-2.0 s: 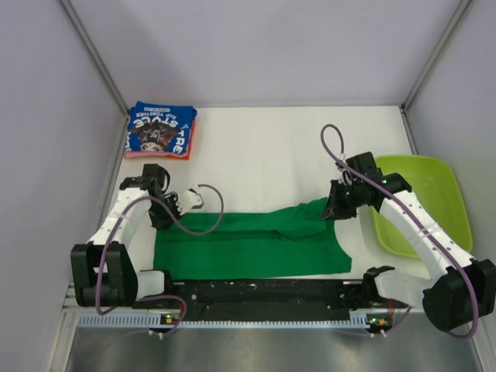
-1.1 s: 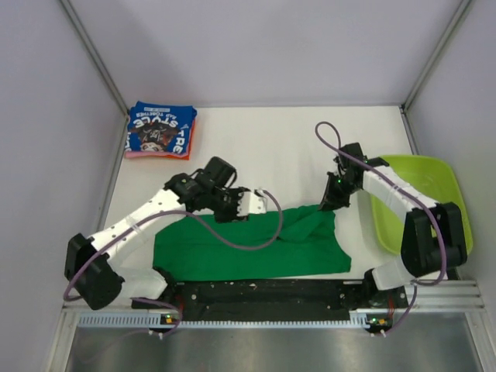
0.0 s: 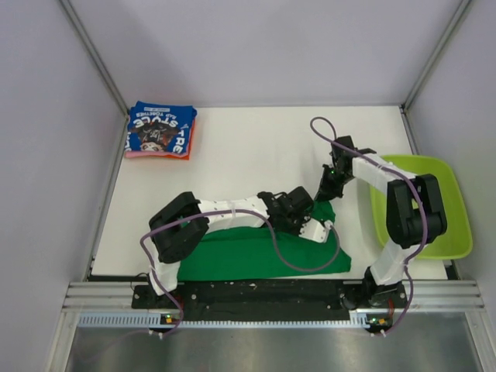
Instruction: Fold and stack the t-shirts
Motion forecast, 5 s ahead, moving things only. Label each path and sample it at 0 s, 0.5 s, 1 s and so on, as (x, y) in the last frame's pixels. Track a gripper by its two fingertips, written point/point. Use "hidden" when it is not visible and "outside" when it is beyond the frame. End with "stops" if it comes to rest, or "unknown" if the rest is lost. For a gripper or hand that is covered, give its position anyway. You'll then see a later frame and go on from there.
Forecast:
green t-shirt: (253, 245) (252, 247) (252, 248) (252, 249) (252, 249) (250, 247) (248, 236) (246, 226) (246, 225) (258, 195) (259, 195)
robot's left gripper: (291, 225)/(291, 225) (290, 235)/(290, 235) (287, 247)/(285, 251) (278, 261)/(278, 261) (276, 253)/(269, 265) (198, 217)/(201, 227) (177, 225)/(182, 234) (169, 222)/(176, 232) (160, 228)/(165, 235) (171, 223)/(176, 231) (198, 229)/(199, 238)
robot's right gripper: (316, 201)/(316, 201) (327, 234)/(327, 235) (323, 248)/(324, 248) (321, 265)/(321, 265) (319, 234)/(336, 239) (330, 217)/(332, 218) (326, 189)/(327, 189) (328, 178)/(337, 179) (312, 211)/(312, 211) (310, 153)/(312, 153) (312, 169)/(313, 170)

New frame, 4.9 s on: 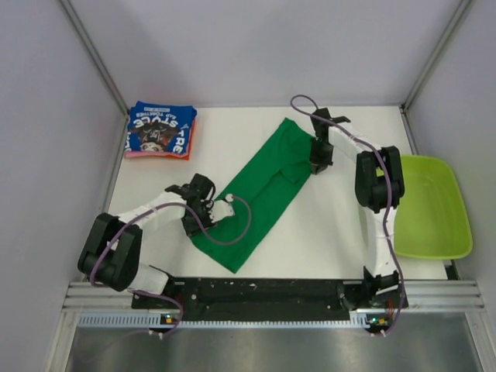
green t-shirt: (258, 195) (267, 197) (267, 197) (267, 195) (268, 191) (268, 174) (268, 169) (269, 168) (269, 168) (270, 168) (269, 194)
robot's left gripper: (193, 226)/(195, 235) (228, 256)/(225, 269) (225, 251)/(218, 269) (223, 263)/(222, 265) (225, 248)/(225, 248) (238, 177)/(238, 177) (240, 165)/(240, 165) (230, 139)/(237, 149) (237, 192)/(238, 207) (239, 204)/(239, 204) (227, 226)/(227, 226)
robot's right gripper: (314, 173)/(316, 173) (307, 141)/(318, 144) (277, 222)/(286, 194) (288, 281)/(279, 263) (281, 260)/(281, 259) (291, 187)/(291, 187) (294, 172)/(294, 172) (297, 163)/(306, 149) (288, 216)/(288, 198) (291, 213)/(291, 212) (287, 241)/(287, 240)

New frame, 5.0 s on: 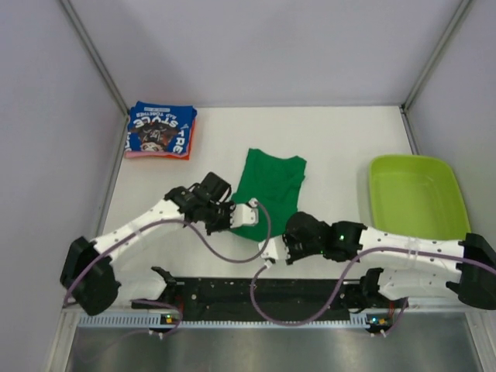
green t-shirt: (269, 196) (258, 223) (257, 214) (260, 209) (260, 205) (260, 202) (263, 197) (267, 198) (237, 174) (202, 150) (188, 136)
robot's left gripper: (226, 228)/(226, 228) (212, 244)/(212, 244) (225, 190)/(225, 190) (240, 180)/(240, 180) (225, 145)/(232, 154) (217, 172)/(224, 180) (227, 187)/(238, 190) (244, 192)/(244, 192) (223, 167)/(223, 167) (191, 133)/(191, 133) (174, 113)/(174, 113)
robot's right gripper: (287, 244)/(287, 243) (282, 256)/(282, 255) (294, 202)/(294, 201) (301, 197)/(301, 197) (305, 184)/(311, 180) (287, 197)/(288, 197) (288, 177)/(299, 176) (295, 186)/(319, 182) (300, 190)/(325, 185) (305, 194)/(330, 188) (309, 196)/(334, 189)

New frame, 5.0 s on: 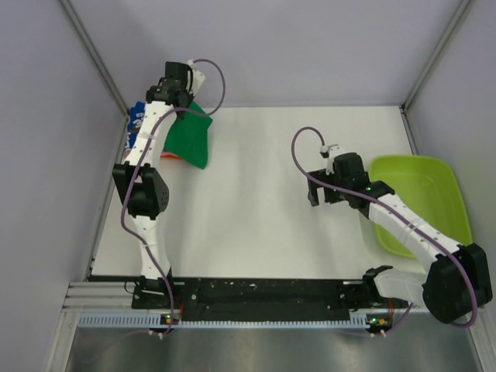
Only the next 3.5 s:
green t-shirt: (188, 136) (187, 122) (176, 118) (167, 119) (164, 125) stops
robot's left gripper: (172, 113)/(172, 113) (166, 96)/(166, 96) (153, 94)/(153, 94) (133, 99)/(133, 99) (118, 108)/(143, 114) (175, 130)/(197, 145) (188, 199)/(207, 216) (185, 200)/(206, 214)
robot's right gripper: (310, 196)/(335, 189) (311, 198)/(337, 191) (312, 201)/(338, 193) (312, 201)/(338, 194) (312, 201)/(337, 194) (311, 202)/(336, 195) (323, 203)/(351, 198) (329, 200)/(357, 198)

